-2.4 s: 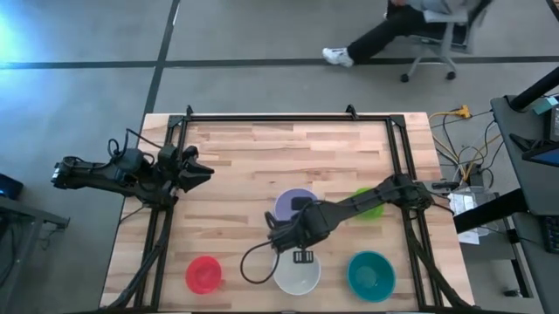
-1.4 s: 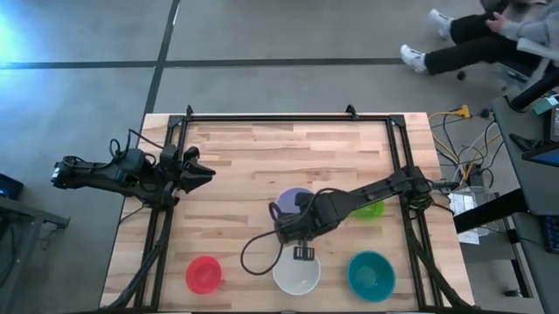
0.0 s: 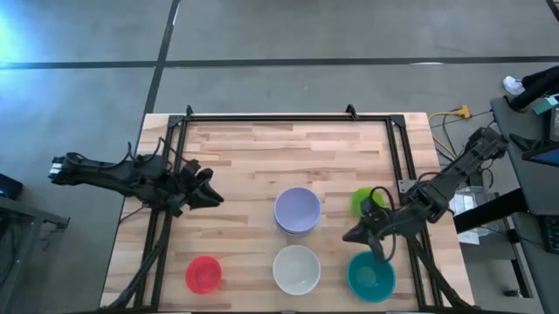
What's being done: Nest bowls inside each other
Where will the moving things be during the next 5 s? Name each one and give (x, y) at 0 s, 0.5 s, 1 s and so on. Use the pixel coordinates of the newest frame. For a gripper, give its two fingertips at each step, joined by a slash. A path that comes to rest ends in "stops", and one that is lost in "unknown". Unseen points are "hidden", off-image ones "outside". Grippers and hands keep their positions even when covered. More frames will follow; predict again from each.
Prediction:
teal bowl: (371, 276) (371, 276) (371, 276) (370, 277) (356, 269) (315, 218) (317, 205) (300, 208) stops
robot's left gripper: (226, 202)/(224, 205) (235, 204)/(233, 207) (238, 205)/(236, 208) stops
robot's right gripper: (343, 239)/(343, 239) (370, 252)/(369, 249) (364, 258)/(362, 249) (362, 262)/(360, 254) (354, 257)/(354, 257) (320, 190)/(320, 189) (324, 189)/(324, 188) (306, 190)/(307, 189) (303, 193)/(304, 191) (293, 188)/(296, 181) (287, 184)/(288, 184)

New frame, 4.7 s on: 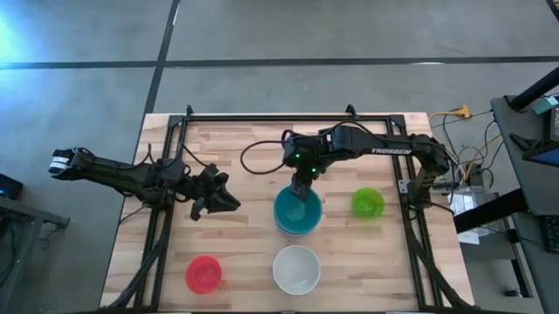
white bowl: (296, 270) (296, 270) (296, 270) (296, 270) (296, 270) (296, 270) (296, 270) (296, 270) (311, 274) (309, 217) (305, 188)
robot's left gripper: (240, 205)/(238, 208) (240, 205)/(238, 208) (242, 206)/(241, 209) (243, 205)/(241, 208) (245, 210)/(243, 213) (247, 233)/(245, 236) (245, 242)/(243, 245) (244, 241)/(241, 245) (242, 240)/(240, 243) (244, 237)/(242, 241) (249, 231)/(247, 234)
robot's right gripper: (292, 185)/(294, 180) (283, 184)/(283, 184) (281, 187)/(281, 187) (281, 190)/(281, 190) (318, 235)/(318, 235) (317, 265)/(319, 263) (314, 268)/(320, 265) (315, 265)/(321, 263) (325, 261)/(326, 261) (328, 184)/(328, 184) (315, 173)/(315, 173)

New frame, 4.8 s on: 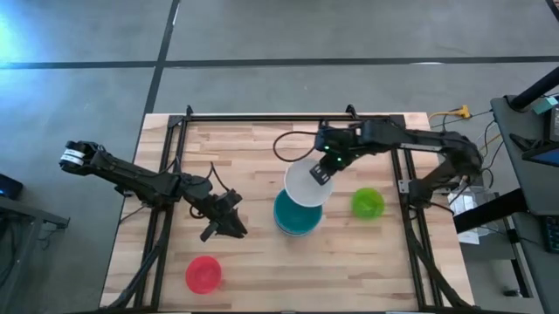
white bowl: (308, 182) (301, 197) (294, 209) (298, 210) (300, 203) stops
robot's left gripper: (247, 234)/(245, 238) (251, 227)/(250, 230) (252, 225)/(251, 229) (253, 225)/(251, 229) (253, 225)/(251, 229) (253, 225)/(251, 228) (253, 225)/(251, 229) (253, 225)/(251, 229) (253, 225)/(251, 228) (251, 230)/(249, 233) (220, 260)/(218, 264)
robot's right gripper: (321, 169)/(321, 169) (307, 177)/(307, 177) (304, 192)/(304, 192) (307, 194)/(307, 193) (296, 187)/(299, 181) (294, 179)/(295, 178) (291, 187)/(291, 187) (302, 221)/(302, 221) (301, 224)/(301, 224) (301, 213)/(301, 213) (338, 195)/(338, 195)

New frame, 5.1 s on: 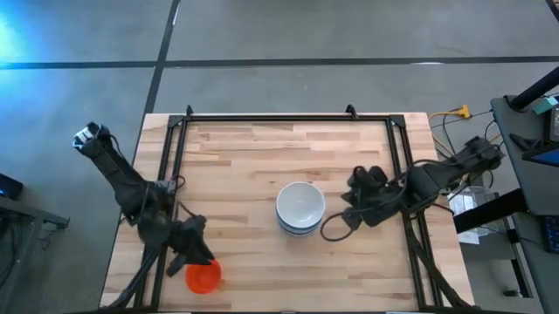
red bowl: (204, 275) (204, 275) (203, 273) (227, 248) (257, 216) (297, 197) (299, 203) stops
robot's left gripper: (214, 261)/(212, 265) (200, 260)/(200, 264) (199, 256)/(200, 260) (200, 262)/(200, 262) (248, 212)/(248, 212) (297, 185)/(297, 185) (296, 189)/(296, 189) (293, 192)/(293, 193) (293, 186)/(297, 194) (272, 174)/(275, 184) (247, 177)/(249, 187)
robot's right gripper: (341, 196)/(341, 196) (334, 201)/(334, 201) (334, 199)/(334, 199) (334, 200)/(334, 200) (335, 202)/(335, 202) (349, 211)/(349, 211) (360, 215)/(360, 215) (360, 216)/(361, 216) (360, 216)/(360, 216) (350, 215)/(350, 215) (350, 174)/(350, 174)

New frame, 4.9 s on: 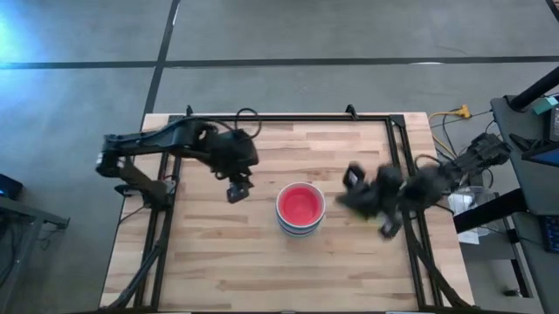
green bowl: (368, 203) (368, 203) (368, 203) (368, 203) (367, 204) (367, 204) (367, 204) (365, 203) (330, 188) (299, 187) (297, 199)
robot's left gripper: (252, 174)/(254, 185) (231, 192)/(233, 200) (239, 198)/(239, 206) (237, 211)/(237, 219) (235, 216)/(234, 224) stops
robot's right gripper: (335, 200)/(335, 200) (348, 142)/(348, 142) (362, 187)/(364, 183) (357, 205)/(361, 200) (357, 210)/(361, 206) (358, 217)/(362, 213) (356, 217)/(359, 213) (358, 217)/(358, 217) (332, 201)/(332, 201) (303, 204)/(303, 204) (300, 216)/(300, 216)

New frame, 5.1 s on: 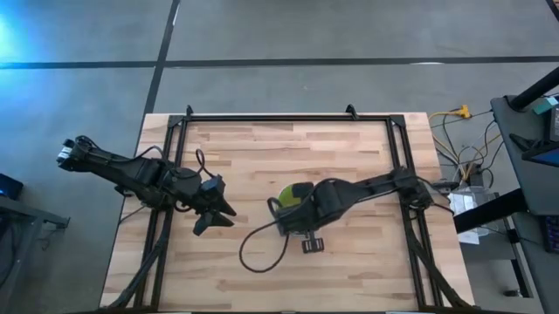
robot's left gripper: (236, 215)/(234, 224) (232, 222)/(230, 231) (233, 223)/(230, 232) (233, 222)/(229, 232) (232, 223)/(229, 233) (251, 214)/(247, 225) (285, 214)/(283, 223) (288, 217)/(288, 221) (288, 215)/(288, 218) (284, 213)/(283, 216) (264, 178)/(263, 182)
robot's right gripper: (301, 221)/(301, 221) (299, 222)/(300, 220) (298, 216)/(299, 215) (299, 218)/(299, 218) (303, 225)/(303, 220) (303, 206)/(306, 201) (312, 214)/(314, 212) (322, 211)/(323, 210) (318, 209)/(318, 208) (316, 207)/(317, 207) (328, 177)/(328, 176)

